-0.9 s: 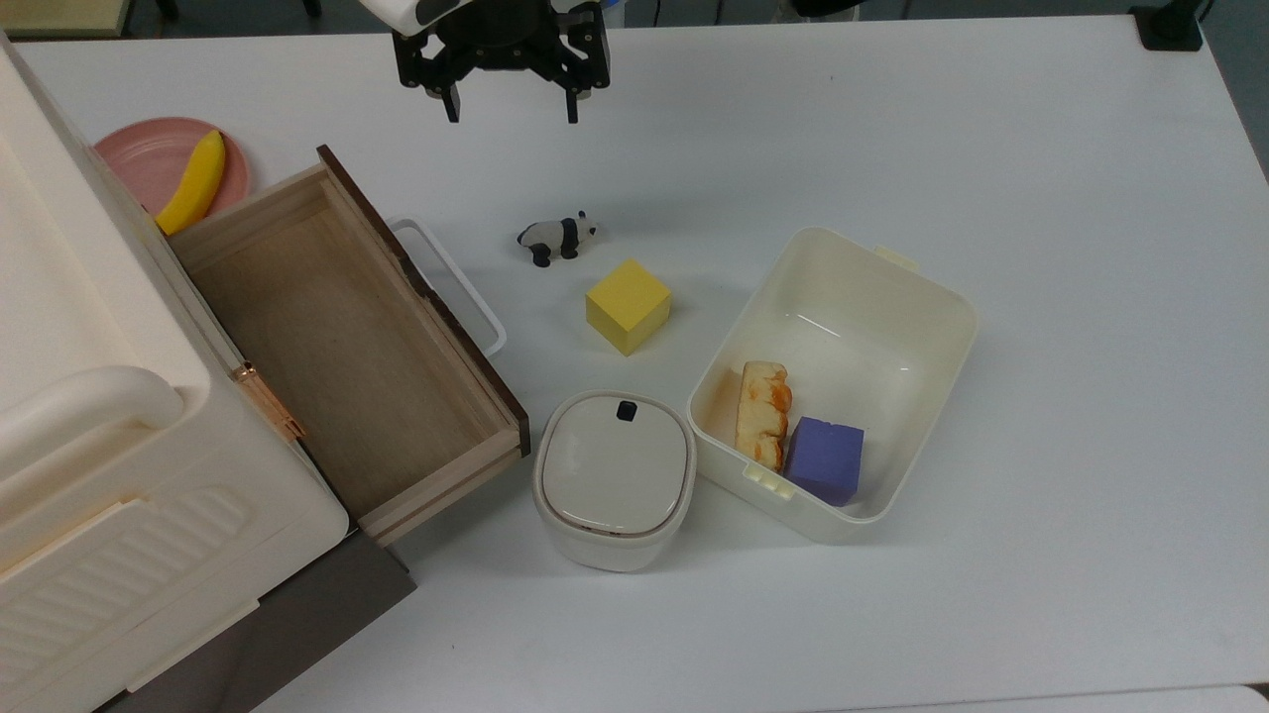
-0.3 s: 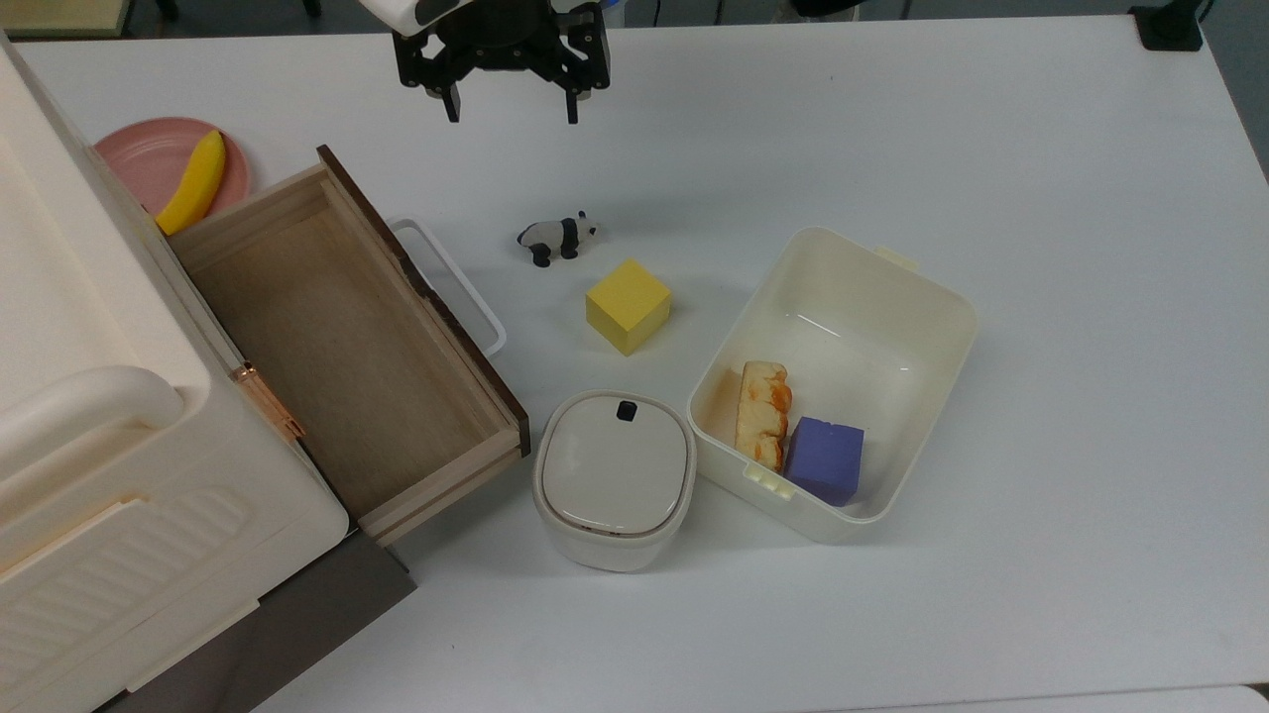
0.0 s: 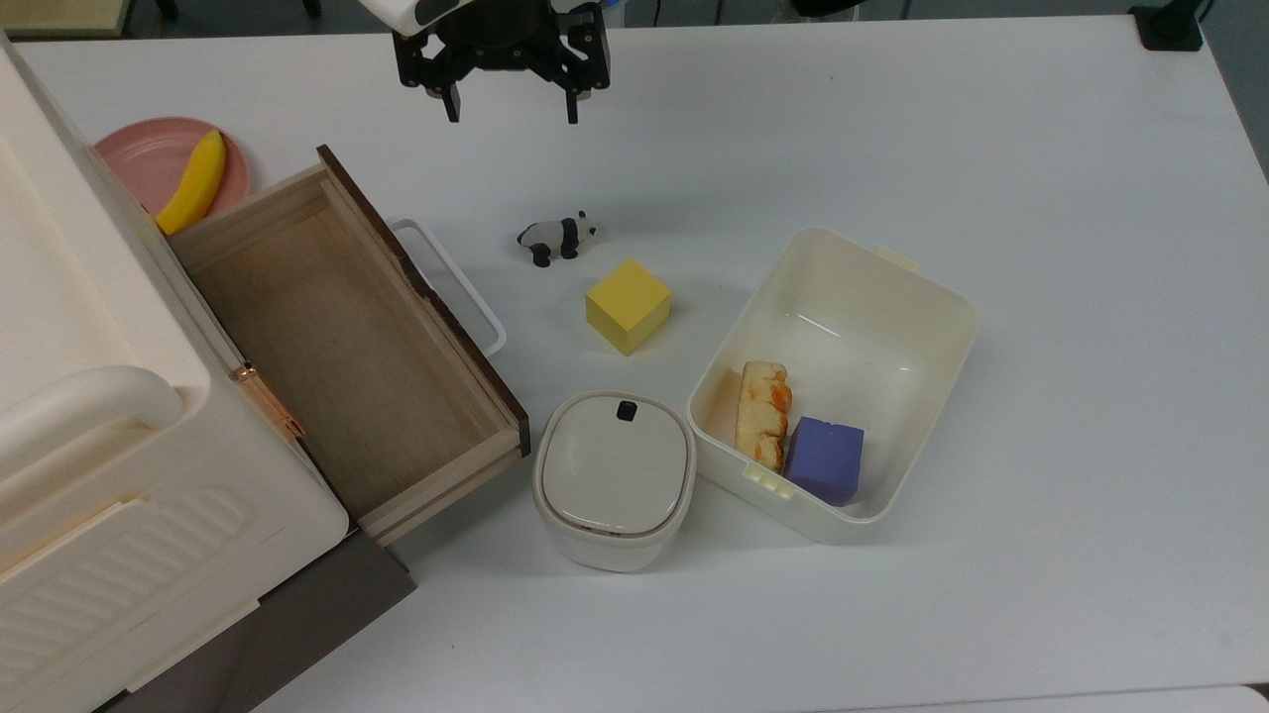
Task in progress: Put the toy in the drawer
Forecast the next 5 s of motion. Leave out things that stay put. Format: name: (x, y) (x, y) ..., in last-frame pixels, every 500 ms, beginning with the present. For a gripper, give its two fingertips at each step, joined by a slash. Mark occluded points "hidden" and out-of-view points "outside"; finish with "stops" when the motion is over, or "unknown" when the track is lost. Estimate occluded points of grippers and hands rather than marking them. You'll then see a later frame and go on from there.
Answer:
gripper: (459, 115)/(568, 115) (459, 115)/(568, 115) (460, 114)/(568, 113) (460, 114)/(568, 112) (460, 116)/(568, 112) (489, 138)/(586, 120) (534, 141)/(620, 163) (528, 190)/(590, 242) (536, 207)/(591, 257) (561, 226)/(602, 264) (570, 238)/(593, 257)

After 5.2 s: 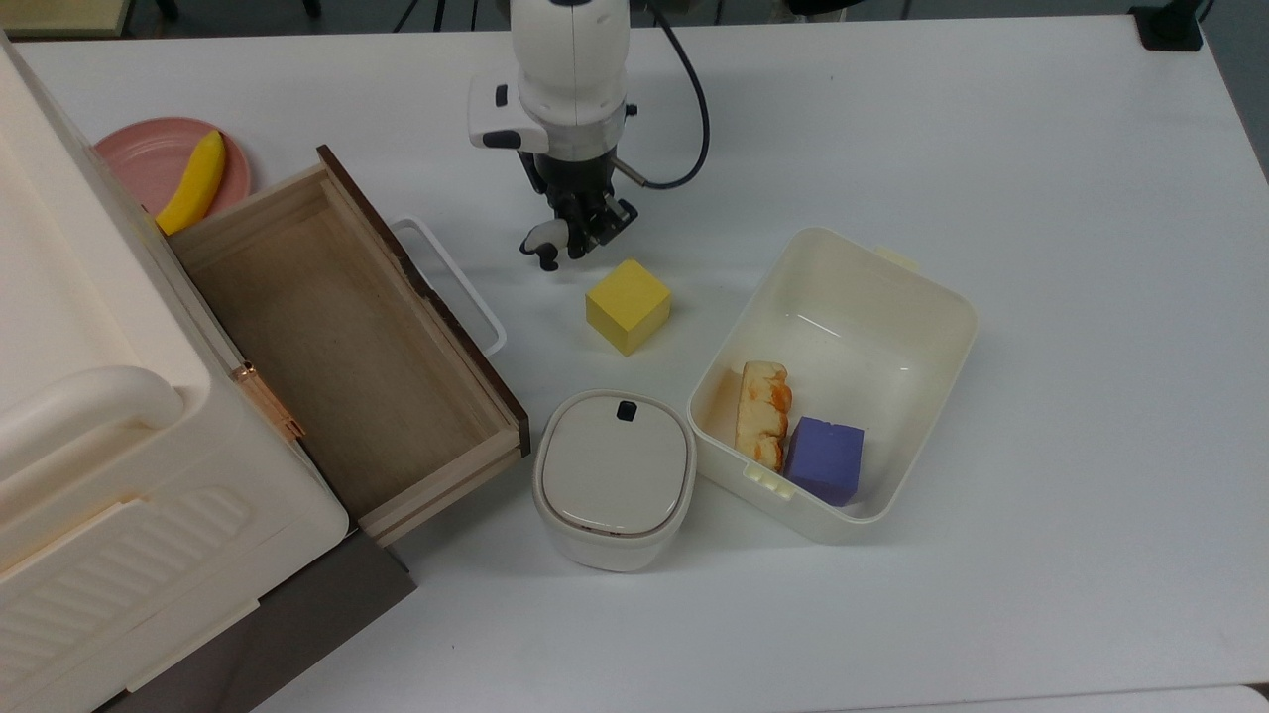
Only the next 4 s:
toy panda: (559, 236) (571, 204) (477, 213) (365, 273) (353, 326) (372, 363) (381, 372) stops
gripper: (569, 229)/(593, 248) (583, 196)/(613, 213) (497, 204)/(526, 222) (378, 269)/(404, 290) (374, 326)/(399, 348) (345, 309)/(392, 351) (403, 242)/(479, 287) (519, 144)/(626, 157) (500, 144)/(608, 145)

